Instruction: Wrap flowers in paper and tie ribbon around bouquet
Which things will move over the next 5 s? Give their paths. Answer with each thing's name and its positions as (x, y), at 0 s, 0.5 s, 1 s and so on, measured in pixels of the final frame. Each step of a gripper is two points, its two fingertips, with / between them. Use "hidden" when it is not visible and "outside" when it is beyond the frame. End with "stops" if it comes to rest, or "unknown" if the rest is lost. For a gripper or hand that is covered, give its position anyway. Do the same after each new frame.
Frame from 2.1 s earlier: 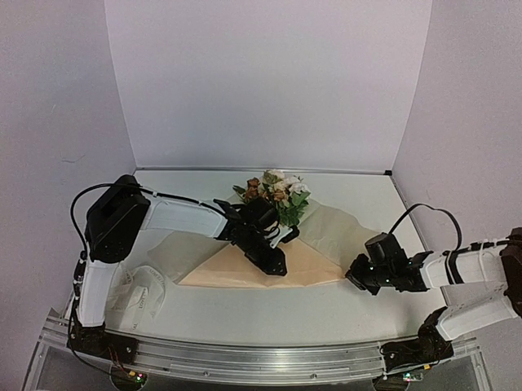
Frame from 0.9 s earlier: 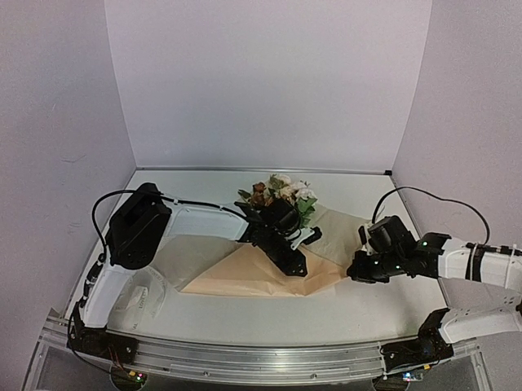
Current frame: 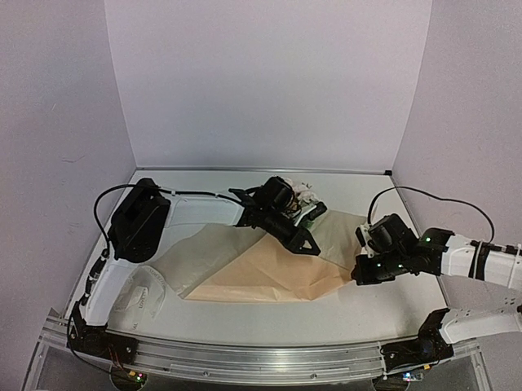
peach wrapping paper: (263, 257) (263, 257) (265, 257) (268, 260) (268, 259) (266, 258) (254, 262) (250, 261) (249, 260) stops
left gripper: (316, 256)/(320, 252) (318, 270)/(322, 267) (316, 272)/(319, 269) (266, 268)/(270, 263) (248, 288)/(252, 284) (238, 301)/(242, 298) (237, 297)/(241, 294) (239, 261)/(242, 257) (244, 247)/(251, 243) (248, 234)/(260, 228) (251, 231)/(261, 226)
right gripper: (351, 275)/(355, 280) (343, 272)/(347, 277) (348, 271)/(351, 276) (356, 270)/(359, 276) (354, 270)/(358, 277) (346, 266)/(349, 274) (294, 266)/(296, 270) (279, 273)/(281, 276) (276, 272)/(279, 275) (273, 271)/(276, 274) (270, 272)/(276, 276)

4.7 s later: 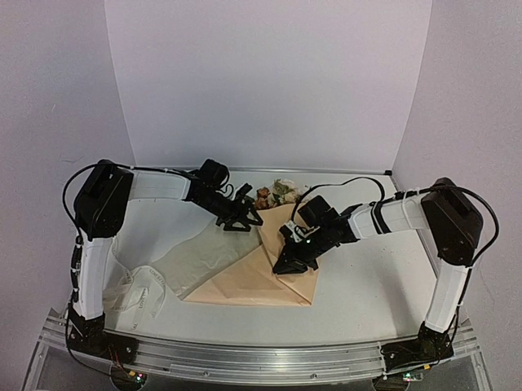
left gripper: (250, 231)/(263, 224) (251, 232)/(260, 227) (253, 233)/(257, 229) (247, 233)/(250, 230) (241, 235)/(245, 232) (238, 237)/(241, 234) (247, 224)/(250, 221) (248, 245)/(251, 242) (249, 266)/(252, 262) (250, 279)/(253, 276) (250, 279)/(253, 276)
right gripper: (272, 270)/(276, 274) (269, 273)/(276, 278) (265, 275)/(277, 281) (277, 280)/(293, 288) (284, 283)/(302, 292) (282, 283)/(298, 293) (283, 283)/(297, 292) (284, 283)/(298, 292) (284, 283)/(300, 292) (284, 277)/(300, 288) (282, 272)/(297, 285)

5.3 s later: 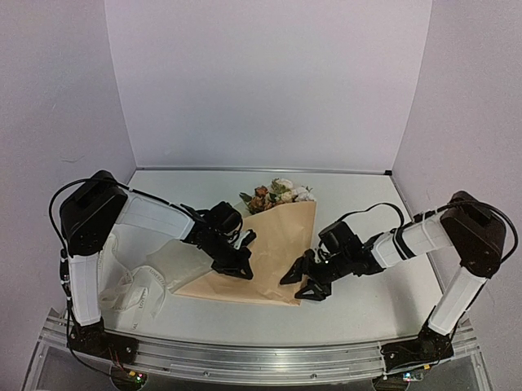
peach wrapping paper: (241, 257) (240, 257) (240, 256) (239, 256) (239, 256) (238, 255) (233, 252) (228, 248) (230, 247) (236, 245) (240, 242)
flower bouquet: (278, 214) (275, 214) (273, 213) (270, 213) (269, 212) (267, 212) (264, 210) (263, 209) stops
left gripper: (250, 279)/(253, 276) (250, 279)/(253, 276) (250, 279)/(253, 276) (250, 279)/(254, 276) (250, 279)/(253, 276) (248, 278)/(251, 275) (241, 275)/(244, 271) (222, 264)/(226, 261) (203, 263)/(211, 259) (187, 276)/(196, 270) (176, 284)/(185, 276)
right gripper: (280, 283)/(295, 296) (283, 270)/(297, 284) (287, 256)/(298, 272) (290, 242)/(299, 260) (293, 217)/(300, 236) (299, 200)/(305, 218) (300, 198)/(308, 213) (279, 227)/(291, 237) (252, 258)/(262, 263) (259, 265)/(268, 269) (264, 270)/(272, 273)

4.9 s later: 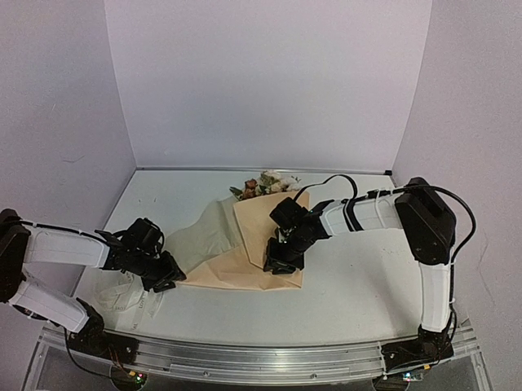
peach wrapping paper: (241, 243) (240, 241) (239, 240) (236, 237) (232, 234) stops
left gripper: (175, 286)/(186, 278) (176, 278)/(182, 273) (177, 271)/(180, 267) (175, 267)/(180, 258) (173, 263)/(181, 249) (174, 257)/(179, 246) (175, 251)/(178, 246) (177, 249)/(182, 243) (189, 253)/(196, 244) (194, 256)/(198, 250) (195, 256)/(198, 251)
right gripper: (264, 270)/(272, 273) (263, 270)/(271, 273) (260, 269)/(269, 272) (251, 265)/(260, 269) (242, 261)/(251, 266) (238, 261)/(248, 266) (240, 257)/(250, 262) (243, 245)/(253, 249) (238, 249)/(248, 252) (237, 251)/(247, 255) (235, 254)/(243, 257)

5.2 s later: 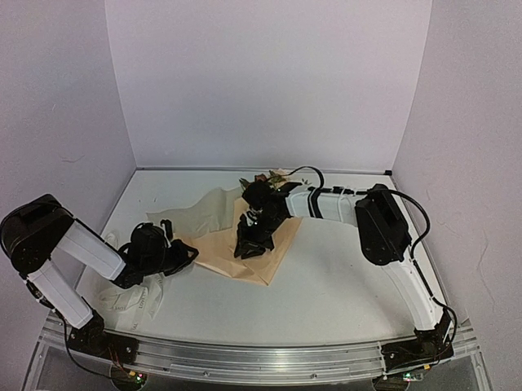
peach wrapping paper: (228, 233) (233, 227) (228, 233) (232, 237) (234, 240) (235, 242) (236, 242) (237, 240) (238, 237) (243, 235) (253, 234)
left gripper: (196, 257)/(199, 252) (206, 241)/(208, 236) (194, 263)/(197, 257) (194, 260)/(199, 254) (193, 256)/(198, 249) (188, 255)/(192, 249) (185, 254)/(189, 248) (187, 250)/(190, 244) (188, 245)/(191, 240) (195, 237)/(198, 233) (216, 231)/(218, 227)
right gripper: (234, 256)/(241, 258) (236, 258)/(241, 261) (230, 257)/(241, 261) (234, 265)/(241, 267) (233, 271)/(239, 273) (233, 275)/(238, 274) (233, 277)/(238, 275) (234, 274)/(239, 274) (235, 272)/(239, 274) (233, 267)/(240, 268) (258, 258)/(267, 260)

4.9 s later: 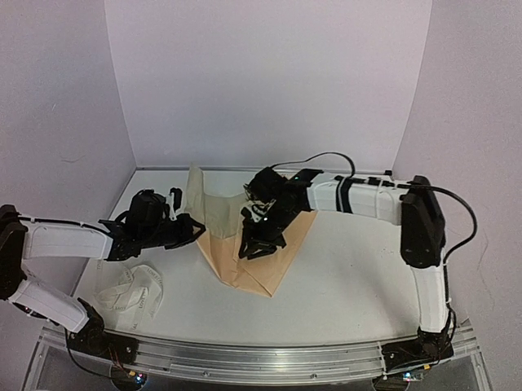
peach wrapping paper: (249, 233) (265, 235) stops
left gripper: (203, 231)/(206, 227) (252, 231)/(254, 227) (278, 240)/(280, 236) (283, 243)/(286, 239) (287, 246)/(290, 243) (289, 243)/(292, 240) (290, 244)/(293, 241) (281, 244)/(283, 241) (270, 244)/(273, 241) (260, 257)/(263, 253) (252, 271)/(256, 268)
right gripper: (240, 257)/(248, 258) (308, 261)/(318, 265) (301, 246)/(310, 252) (306, 235)/(318, 245) (312, 225)/(326, 238) (308, 217)/(318, 228) (304, 215)/(316, 227) (303, 217)/(311, 225) (302, 219)/(307, 222) (300, 222)/(309, 228) (297, 228)/(312, 236)

